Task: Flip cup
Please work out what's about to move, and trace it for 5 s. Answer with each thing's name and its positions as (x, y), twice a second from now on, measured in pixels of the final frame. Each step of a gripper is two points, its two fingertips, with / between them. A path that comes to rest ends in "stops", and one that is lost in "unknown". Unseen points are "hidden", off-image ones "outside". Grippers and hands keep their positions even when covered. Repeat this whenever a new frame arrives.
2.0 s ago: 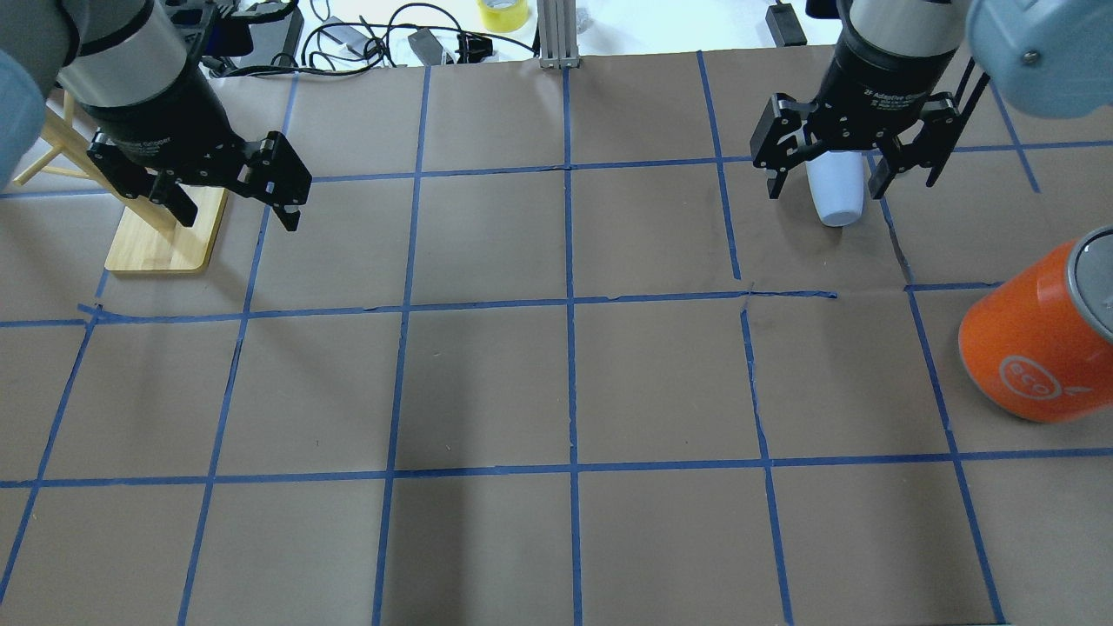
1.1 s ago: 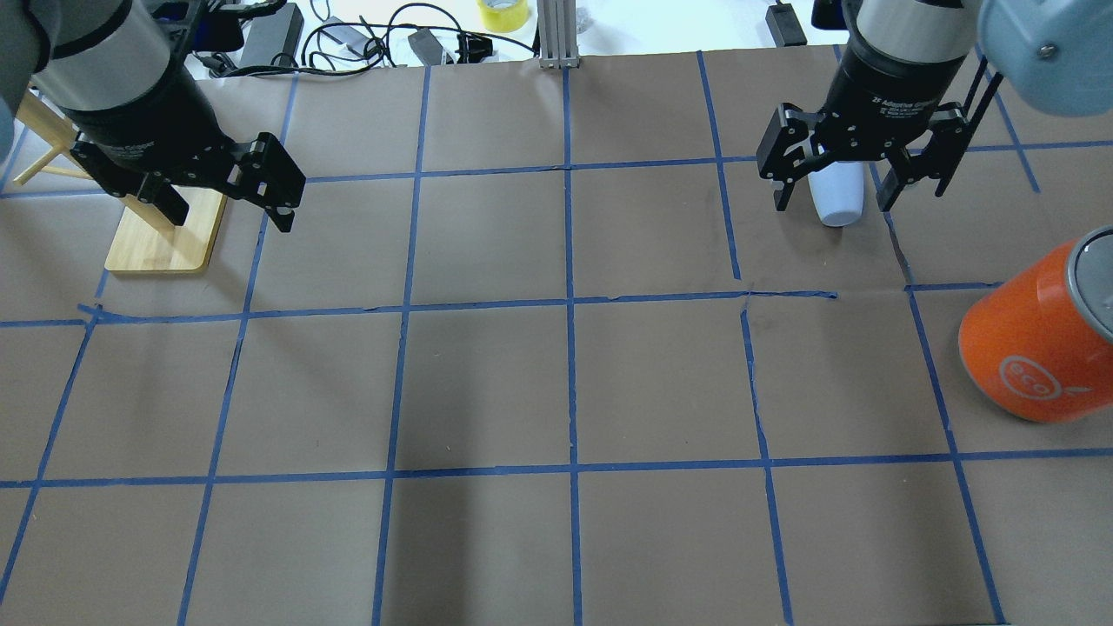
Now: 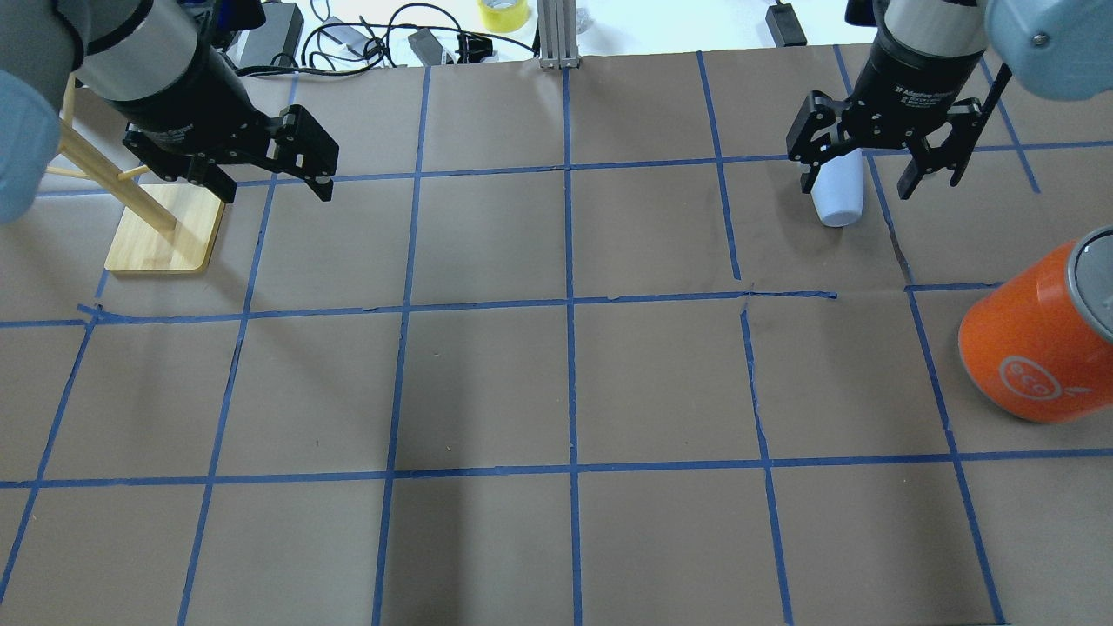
pale blue cup: (837, 186) (837, 186) (837, 186) (837, 187) (839, 189) (841, 181) (789, 163) (675, 161) (596, 185) (518, 209) (509, 232)
robot's right gripper: (815, 180)/(902, 188) (838, 168)/(914, 181) (827, 161)/(894, 172) (813, 178)/(874, 188) (811, 190)/(870, 195) (819, 175)/(869, 178) (771, 154)/(821, 150) (625, 171)/(668, 144) (541, 211)/(566, 168) (514, 231)/(516, 183) (508, 254)/(500, 207)

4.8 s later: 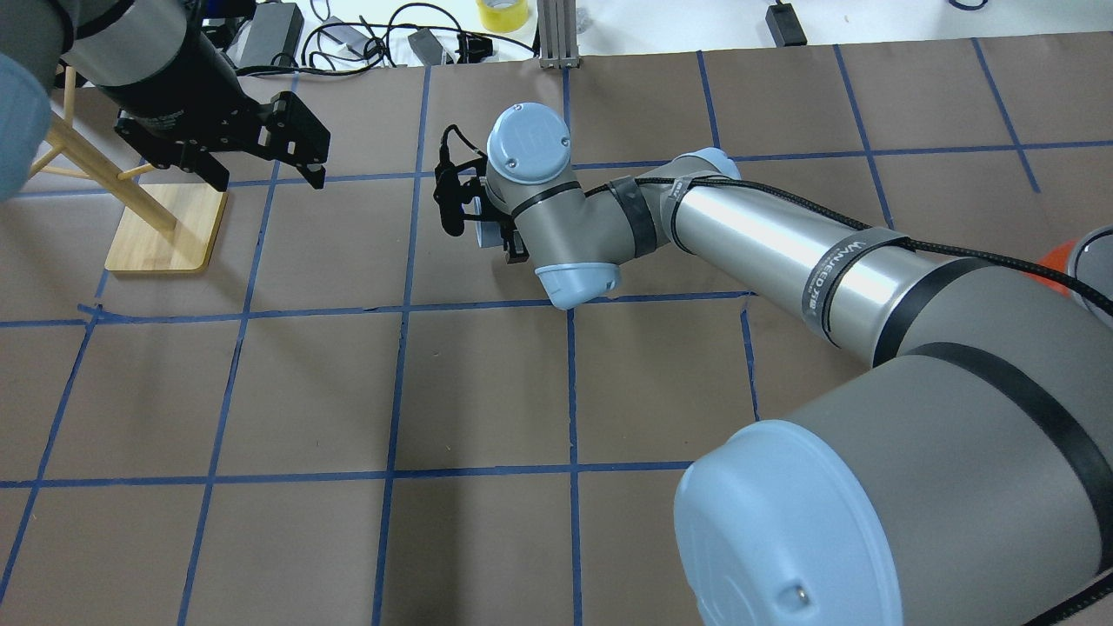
pale blue cup: (513, 221) (506, 243) (502, 253) (496, 259) (496, 259) (496, 259) (496, 259) (496, 259) (498, 258) (495, 238) (433, 187)
robot's left gripper: (231, 185)/(319, 181) (234, 189)/(321, 185) (235, 190)/(321, 187) (235, 189)/(322, 184) (252, 190)/(335, 184) (333, 203)/(398, 186) (394, 217)/(446, 196) (436, 238)/(479, 215) (476, 255)/(507, 230) (504, 224)/(506, 222) (464, 168)/(466, 167)
robot's right gripper: (511, 244)/(505, 196) (506, 265)/(497, 219) (501, 276)/(493, 230) (500, 281)/(494, 225) (511, 249)/(514, 191) (566, 185)/(602, 135) (603, 183)/(664, 163) (701, 173)/(775, 164) (777, 147)/(857, 146) (785, 152)/(869, 151) (783, 181)/(871, 174)

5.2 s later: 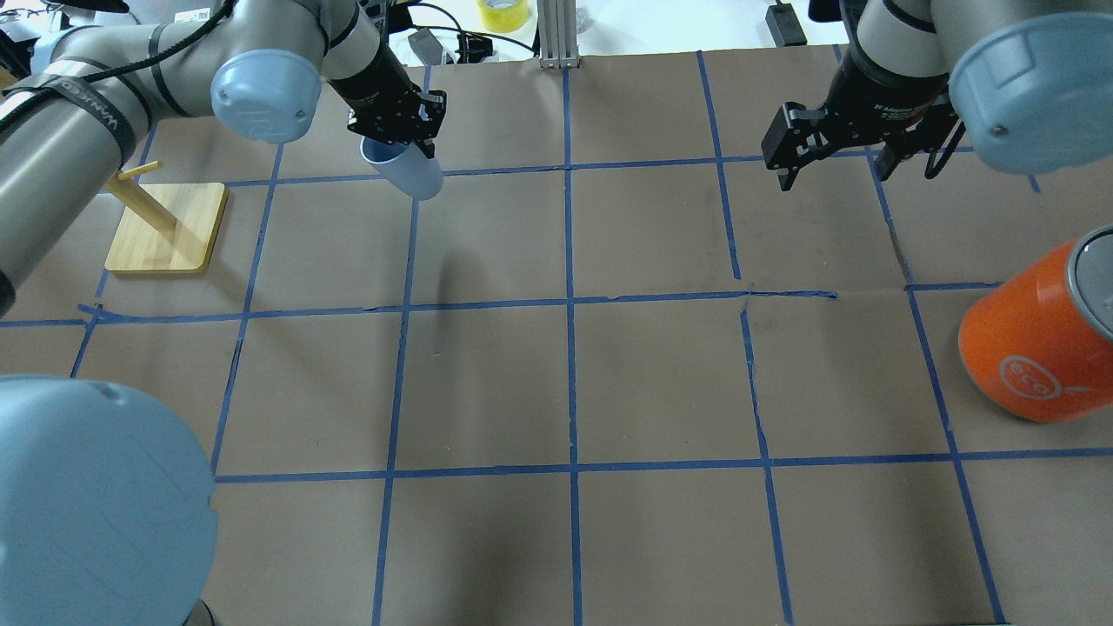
pale blue cup: (403, 167) (356, 154) (338, 178) (332, 200) stops
robot's left gripper: (433, 155)/(436, 154) (382, 147)/(385, 148) (359, 179)/(362, 180) (353, 200)/(356, 201) (348, 200)/(352, 201) (328, 193)/(365, 202) (291, 169)/(356, 183) (274, 185)/(354, 200) (313, 177)/(401, 187) (307, 157)/(398, 164) (300, 163)/(391, 157)
robot's right gripper: (786, 182)/(875, 173) (784, 176)/(872, 167) (790, 183)/(881, 174) (796, 191)/(888, 181) (794, 191)/(887, 182) (795, 195)/(888, 186) (796, 203)/(888, 193) stops

